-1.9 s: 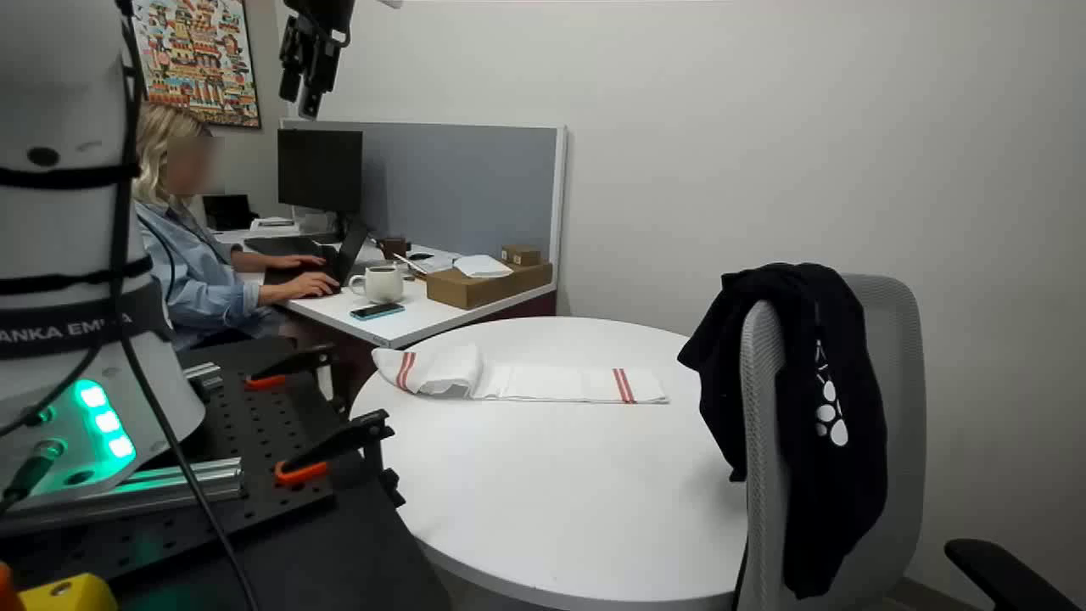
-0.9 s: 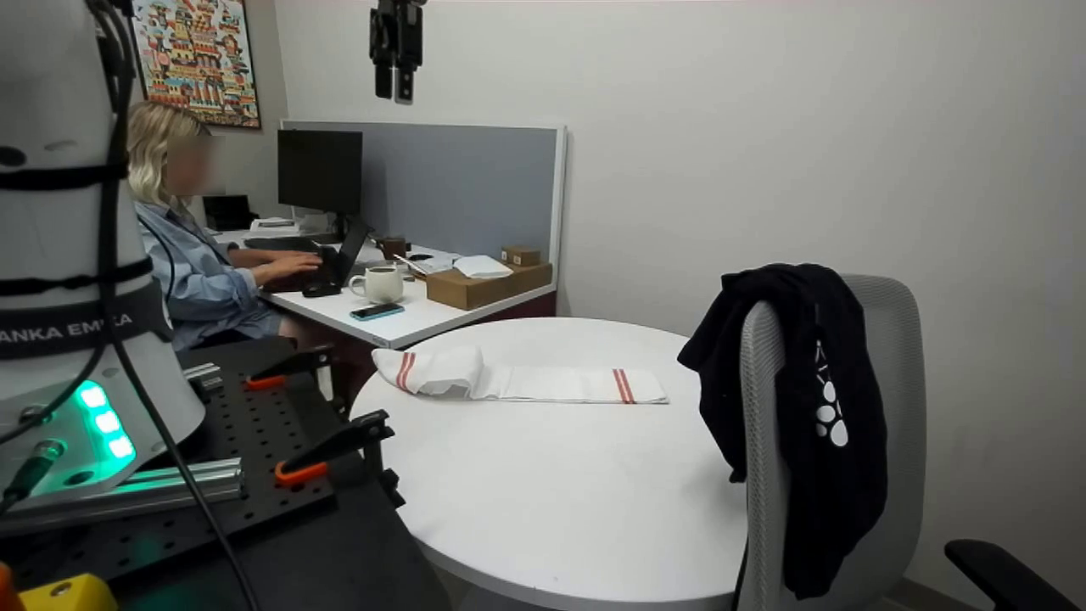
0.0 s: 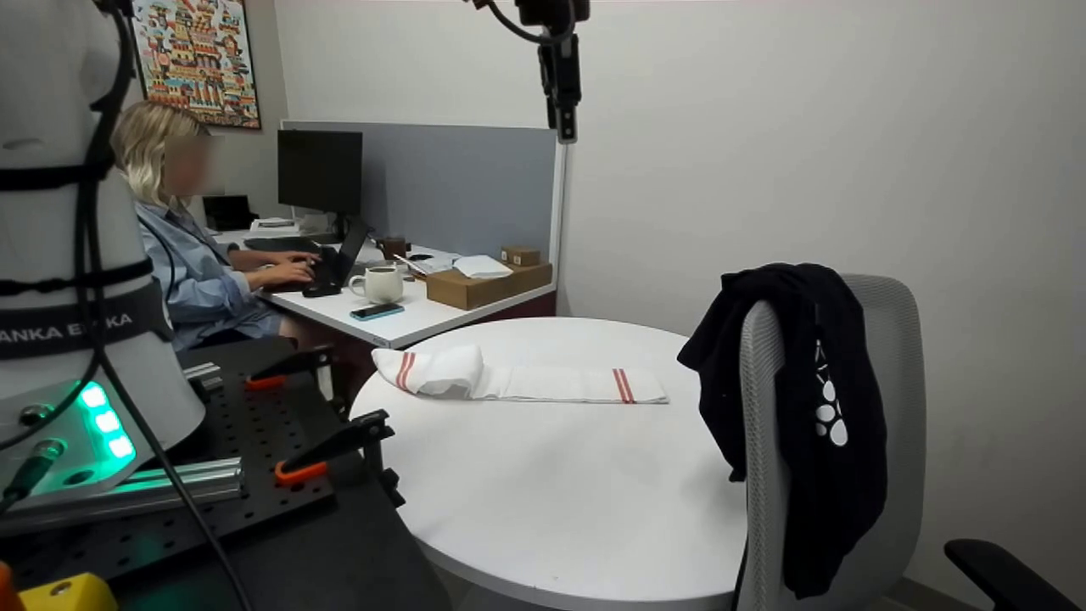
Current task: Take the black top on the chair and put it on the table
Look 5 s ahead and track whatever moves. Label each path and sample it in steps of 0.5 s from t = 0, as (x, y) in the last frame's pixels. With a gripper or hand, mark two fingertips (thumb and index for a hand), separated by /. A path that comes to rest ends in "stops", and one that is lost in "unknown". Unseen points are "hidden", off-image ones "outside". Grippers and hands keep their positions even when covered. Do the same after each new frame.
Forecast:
black top with white print: (792, 397) (792, 397) (792, 397) (792, 397) (792, 397) (792, 397) (792, 397) (792, 397) (792, 397) (792, 394) (789, 318)
human hand on the right: (299, 277)/(314, 273) (315, 285)/(333, 283) (320, 286)/(338, 285) (321, 287)/(339, 285) (321, 287)/(339, 285) (313, 281)/(332, 278) (303, 274)/(322, 269) (304, 274)/(324, 272) (301, 278)/(317, 276) stops
gripper: (569, 142)/(558, 129) (634, 179)/(638, 162) (696, 180)/(715, 159) (745, 222)/(791, 188) (788, 251)/(852, 214) (779, 280)/(851, 245) (792, 305)/(852, 276) (799, 318)/(836, 300) (781, 326)/(824, 306) (799, 318)/(803, 317) (827, 194)/(831, 190)

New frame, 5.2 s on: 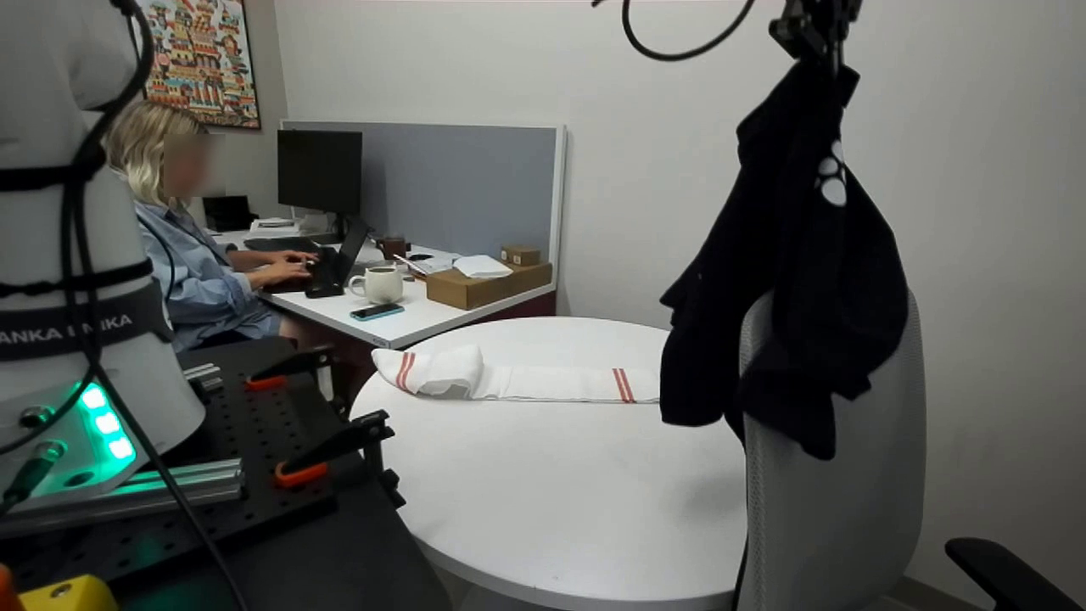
black top with white print: (787, 280) (685, 182) (580, 107) (626, 155) (629, 196) (632, 230) (671, 249) (680, 206) (692, 202) (592, 223) (490, 238)
human hand on the right: (294, 275)/(310, 273) (299, 274)/(316, 272) (310, 280)/(329, 277) (317, 284)/(336, 283) (319, 285)/(338, 285) (319, 285)/(338, 285) (317, 284)/(336, 283) (305, 274)/(323, 271) (300, 273)/(317, 272) stops
gripper: (828, 96)/(831, 92) outside outside outside outside (675, 11)/(675, 9) (697, 16)/(697, 14) outside outside outside (501, 30)/(501, 29)

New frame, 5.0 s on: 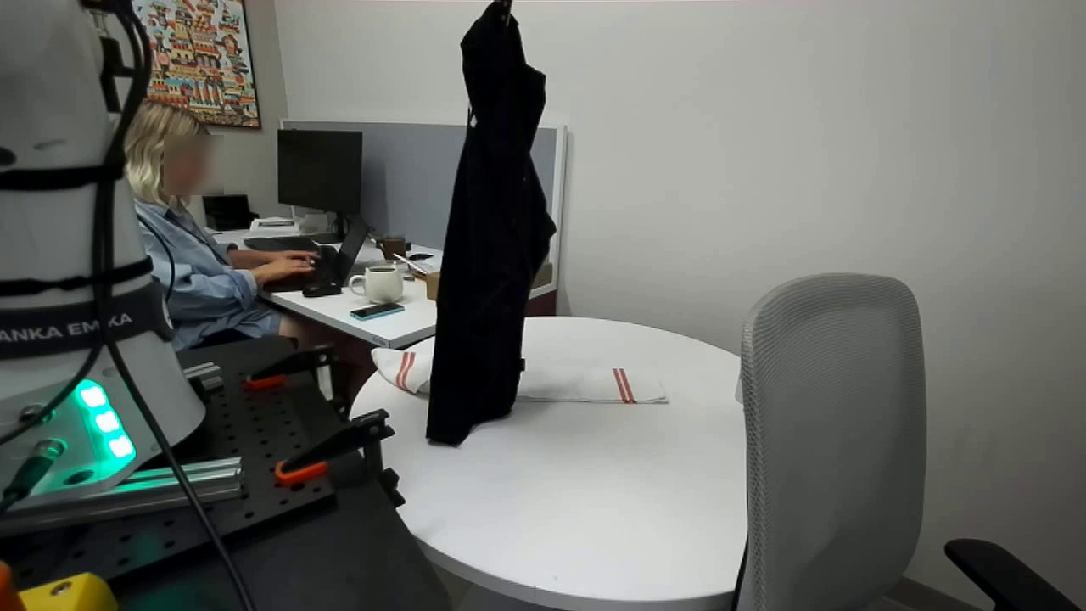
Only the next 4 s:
black top with white print: (490, 238) (497, 255) (504, 272) (514, 295) (564, 393) (597, 458) stops
human hand on the right: (295, 270)/(314, 266) (296, 273)/(314, 271) (296, 276)/(314, 276) (298, 279)/(315, 280) (309, 281)/(328, 281) (319, 284)/(337, 283) stops
gripper: (501, 30)/(501, 29) (435, 76)/(435, 75) (479, 112)/(479, 111) (570, 146)/(569, 145) (690, 82)/(689, 79) (685, 41)/(684, 31) (571, 50)/(580, 23) (455, 102)/(460, 79) (443, 126)/(436, 123)

